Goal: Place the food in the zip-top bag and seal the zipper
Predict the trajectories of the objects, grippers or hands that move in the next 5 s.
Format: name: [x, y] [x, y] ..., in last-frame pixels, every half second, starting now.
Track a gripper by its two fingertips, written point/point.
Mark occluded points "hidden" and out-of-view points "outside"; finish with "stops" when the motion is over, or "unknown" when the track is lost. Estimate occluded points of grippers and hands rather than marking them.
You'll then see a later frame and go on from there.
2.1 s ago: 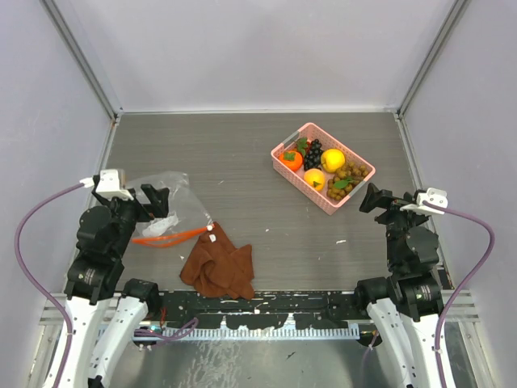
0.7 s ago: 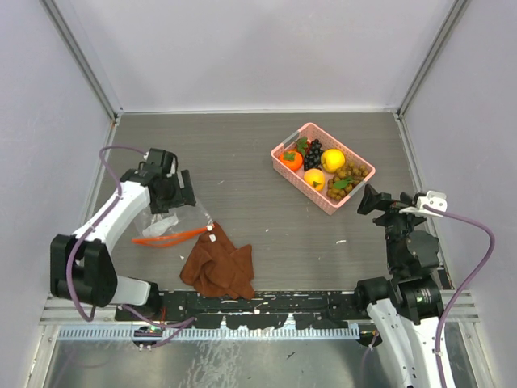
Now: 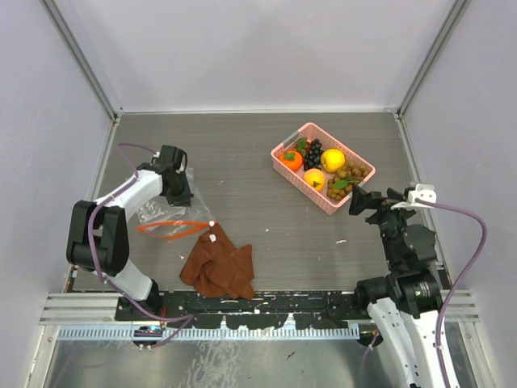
clear zip-top bag with orange zipper: [172, 205] [190, 186] [207, 168] [217, 164] [225, 162] [234, 162] [243, 163] [251, 166] [253, 169] [249, 170] [240, 168]
robot's left gripper: [189, 205]/[190, 205] [198, 183]/[198, 183] [212, 165]/[212, 164] [224, 158]/[225, 157] [229, 155]/[229, 154] [225, 156]/[226, 155] [222, 170]/[238, 160] [229, 184]/[253, 183] [232, 183]/[249, 183] [239, 179]/[240, 179] [222, 171]/[223, 171]
robot's right gripper: [355, 184]/[386, 187] [322, 182]/[348, 180] [282, 188]/[301, 180] [257, 189]/[273, 175] [248, 173]/[255, 166] [254, 176]/[254, 175] [259, 176]/[259, 175] [257, 178]/[257, 178] [256, 180]/[256, 180] [254, 183]/[254, 183] [256, 179]/[256, 179]

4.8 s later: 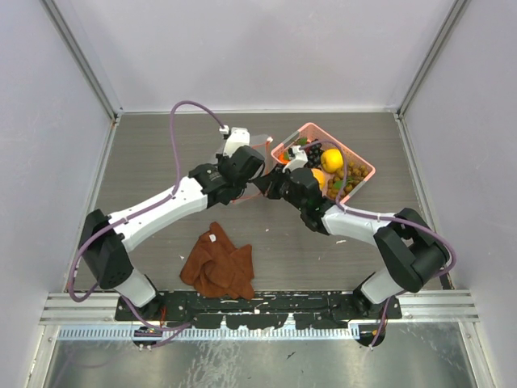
clear zip-top bag with orange zipper: [243, 168] [235, 168] [233, 171] [235, 174] [236, 177] [236, 177] [236, 179] [236, 179] [240, 178] [247, 180] [249, 185]
yellow-orange peach: [314, 179] [314, 179] [314, 179] [314, 179] [314, 179] [314, 180] [314, 182] [314, 178] [301, 167] [278, 167] [271, 170]
robot's left gripper: [230, 173]/[231, 173] [217, 175]/[218, 175] [218, 176]/[219, 176] [220, 179]/[221, 179] [220, 179]/[221, 179] [223, 177]/[224, 177] [225, 179]/[226, 179] [227, 179]/[228, 179] [236, 178]/[237, 178] [245, 178]/[246, 178] [251, 180]/[252, 180]
robot's right gripper: [255, 181]/[255, 181] [257, 181]/[257, 181] [249, 180]/[258, 180] [261, 168]/[279, 166] [300, 162]/[326, 165] [303, 173]/[328, 176] [302, 178]/[326, 182] [304, 171]/[325, 175] [290, 158]/[312, 158] [264, 160]/[283, 157] [257, 165]/[274, 160]

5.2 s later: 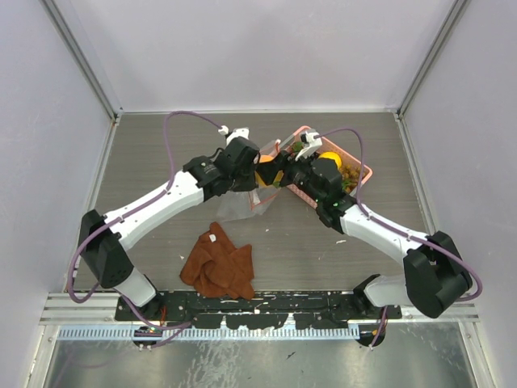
clear zip-top bag with orange zipper: [250, 186] [243, 191] [237, 185] [229, 173] [232, 171] [233, 173] [233, 175] [233, 175] [237, 175] [240, 176] [240, 180]
yellow-orange peach: [269, 171] [257, 186] [237, 193] [215, 191] [220, 187] [220, 186] [219, 187] [220, 187] [224, 189] stops
orange persimmon: hidden hidden hidden [287, 165] [287, 165] [287, 165] [289, 165] [296, 157] [290, 156] [263, 166] [259, 169]
robot's left gripper: [252, 182]/[253, 182] [252, 183]/[253, 183] [249, 183]/[250, 183] [227, 171]/[228, 171] [226, 169]/[227, 169] [227, 171]/[227, 172] [229, 174]/[230, 174] [230, 172]/[231, 173] [236, 173]/[236, 173] [239, 174]/[240, 174] [243, 176]/[244, 176]
robot's right gripper: [255, 165]/[272, 161] [255, 171]/[274, 168] [257, 164]/[278, 159] [284, 145]/[309, 144] [286, 160]/[305, 165] [286, 162]/[301, 171] [284, 162]/[295, 169] [292, 156]/[304, 162] [294, 149]/[308, 152] [259, 163]/[274, 162] [253, 164]/[271, 165]

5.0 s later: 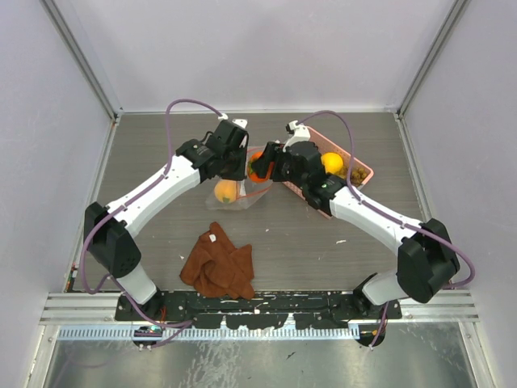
yellow-orange peach: [226, 192] [220, 194] [218, 194] [217, 192] [215, 192] [215, 192] [215, 193] [219, 195] [227, 196] stops
orange persimmon: [261, 167] [240, 189] [237, 186] [234, 183] [234, 182] [234, 183] [234, 183] [237, 183] [243, 184] stops
yellow lemon: [331, 163] [331, 163] hidden [330, 164] [329, 164] [327, 162] [329, 156] [314, 150] [275, 151] [259, 163] [252, 174]
robot's left gripper: [243, 176]/[244, 176] [242, 177]/[243, 177] [235, 175]/[236, 175] [230, 175]/[231, 175] [229, 176]/[230, 177] [230, 177]/[231, 177] [232, 176]/[232, 177] [236, 174]/[236, 174] [239, 174]/[240, 174] stops
robot's right gripper: [253, 164]/[271, 165] [254, 161]/[275, 161] [296, 149]/[321, 152] [317, 158]/[343, 162] [320, 159]/[345, 160] [317, 165]/[339, 165] [320, 157]/[342, 158] [303, 152]/[326, 150] [263, 160]/[283, 149] [248, 174]/[266, 162] [248, 173]/[269, 162]

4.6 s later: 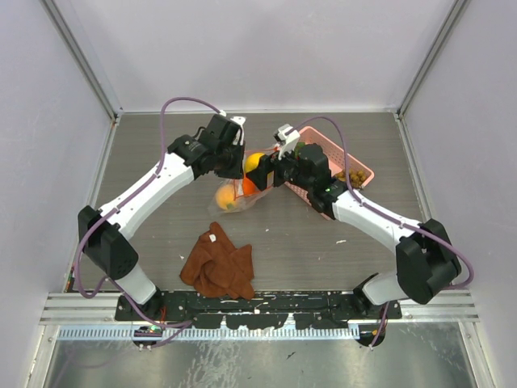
clear zip-top bag with orange zipper: [244, 183] [242, 183] [241, 183] [241, 180] [244, 172] [247, 175] [237, 175] [233, 184] stops
yellow-orange peach: [228, 197] [225, 198] [223, 198] [226, 197] [239, 194] [244, 191] [224, 196] [215, 204] stops
orange persimmon: [246, 184] [243, 184] [239, 184] [240, 181] [248, 174] [250, 175] [233, 175] [227, 183] stops
yellow lemon: [257, 165] [252, 175] [246, 186] [246, 190] [252, 183] [257, 185] [242, 186] [238, 196] stops
robot's left gripper: [242, 175]/[242, 175] [240, 178]/[240, 178] [239, 177]/[240, 177] [238, 177]/[239, 177] [231, 168]/[232, 168] [225, 179]/[225, 179] [220, 163]/[220, 163] [220, 178]/[220, 179] [221, 177]/[222, 177] stops
robot's right gripper: [248, 174]/[267, 163] [248, 173]/[269, 162] [253, 169]/[275, 160] [264, 175]/[279, 173] [262, 150]/[263, 150] [261, 157]/[261, 157] [262, 146]/[263, 145] [261, 167]/[270, 165] [289, 148]/[307, 147] [302, 161]/[320, 162] [302, 170]/[318, 171]

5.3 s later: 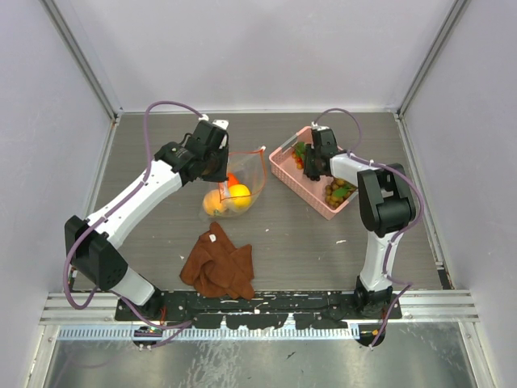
orange persimmon: [227, 183] [227, 183] [229, 183] [231, 183] [238, 185] [239, 185] [234, 184] stops
dark grape bunch: [312, 163] [318, 152] [294, 155] [263, 170] [254, 178] [250, 182] [247, 185] stops
robot's right gripper: [307, 170]/[314, 171] [316, 153]/[320, 153] [293, 159]/[297, 159] [256, 176]/[260, 174] [249, 184]/[252, 182] [244, 177]/[256, 173] [260, 162]/[276, 156] [301, 156]/[318, 152] [297, 163]/[309, 154] [294, 154]/[302, 147] [301, 158]/[302, 157]

